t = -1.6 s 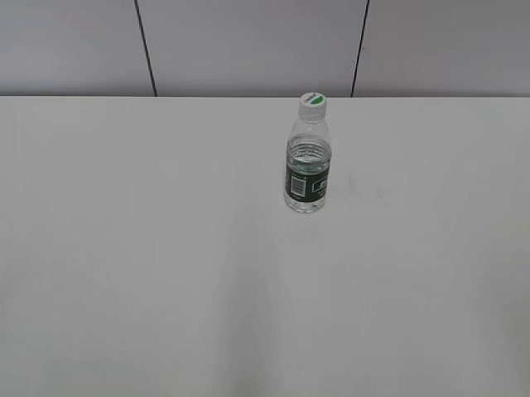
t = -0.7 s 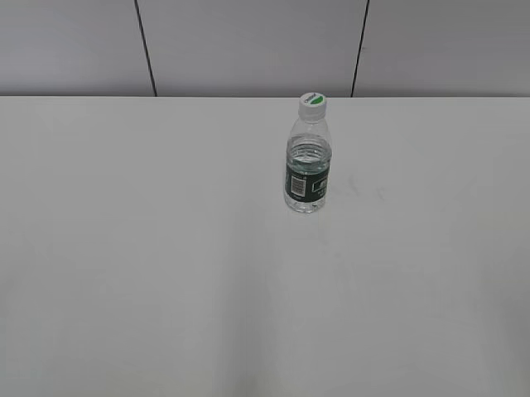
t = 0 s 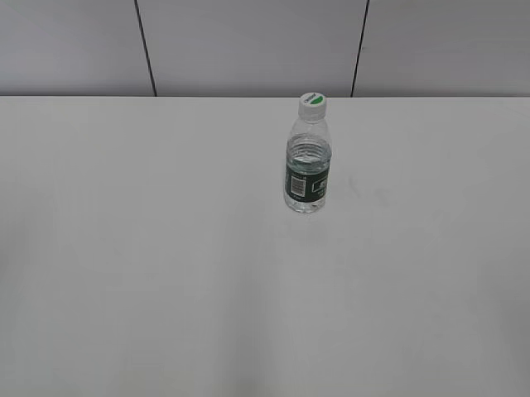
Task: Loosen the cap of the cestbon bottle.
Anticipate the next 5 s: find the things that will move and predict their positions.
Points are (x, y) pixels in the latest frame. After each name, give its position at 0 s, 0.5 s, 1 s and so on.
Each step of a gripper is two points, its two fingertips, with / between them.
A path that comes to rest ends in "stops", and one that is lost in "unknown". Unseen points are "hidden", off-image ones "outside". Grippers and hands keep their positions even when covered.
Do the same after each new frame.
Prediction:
robot's left gripper: outside outside outside/(19, 49) (58, 68)/(94, 79) (144, 130)/(168, 148) (202, 145)/(217, 164) (232, 162)/(240, 182) (233, 164)/(240, 184) (247, 167)/(260, 191) (266, 160)/(280, 186) (301, 157)/(315, 185)

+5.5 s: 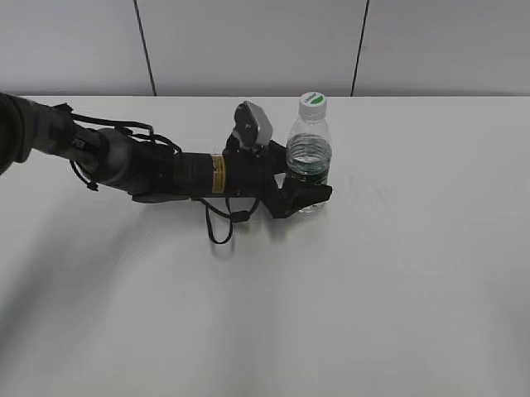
clear water bottle with green label: (308, 162) (309, 161) (308, 160) (320, 171) (359, 194) (395, 225) (391, 221) (388, 222) stops
white bottle cap with green logo: (312, 105) (312, 104) (311, 103) (325, 111) (366, 122) (411, 153) (409, 157) (405, 161) (404, 165) stops
robot's left gripper: (323, 164)/(338, 191) (324, 166)/(339, 190) (325, 166)/(338, 188) (338, 175)/(348, 200) (383, 204)/(386, 233) (419, 240)/(421, 274) (414, 227)/(419, 261) (407, 233)/(415, 266) stops

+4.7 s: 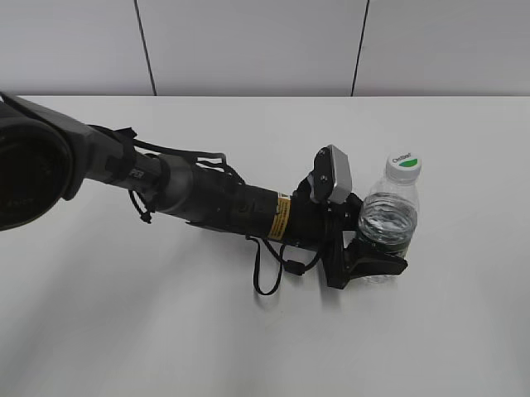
robot's right gripper: outside outside (495, 121)/outside (416, 112)/(452, 123) (393, 116)/(433, 125) (386, 146)/(425, 153) (387, 155)/(426, 161) (384, 165)/(422, 171) (389, 166)/(413, 169) (394, 170)/(413, 167) (399, 176)/(407, 164)

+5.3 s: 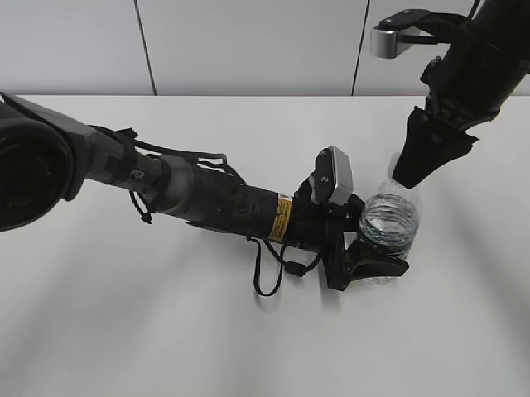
robot's right gripper: (403, 181)/(415, 161) (393, 160)/(432, 158) (362, 162)/(409, 166) (381, 166)/(430, 166) (390, 175)/(420, 174) (398, 180)/(412, 168) (395, 178)/(398, 161) (389, 178)/(397, 155) (376, 176)/(409, 156) (372, 156)/(425, 159) (370, 164)/(423, 167)

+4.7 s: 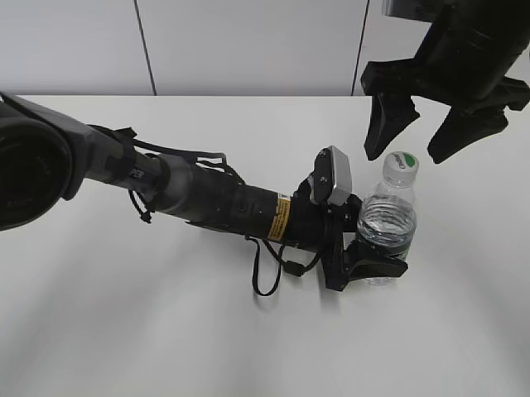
robot's right gripper: (372, 156)/(426, 160) (370, 164)/(422, 167) (377, 165)/(420, 165) (377, 164)/(418, 164) (376, 164)/(417, 164) (377, 176)/(415, 176) (387, 179)/(411, 175) (391, 181)/(396, 165) (389, 178)/(394, 161) (390, 174)/(395, 157) (390, 174)/(394, 156)

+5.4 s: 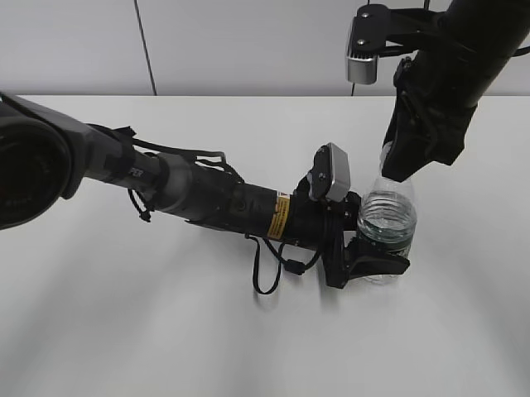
white bottle cap with green logo: (397, 159) (397, 160) (397, 160) (395, 152) (401, 136) (458, 113) hidden hidden (513, 285) (510, 289) (507, 296)
robot's right gripper: (390, 174)/(389, 155) (389, 175)/(388, 156) (389, 176)/(388, 157) (385, 172)/(386, 154) (387, 160)/(389, 141) (431, 131)/(443, 114) (503, 112)/(524, 104) (512, 240)/outside (505, 285)/(528, 283) (491, 297)/(514, 295) (488, 301)/(513, 299)

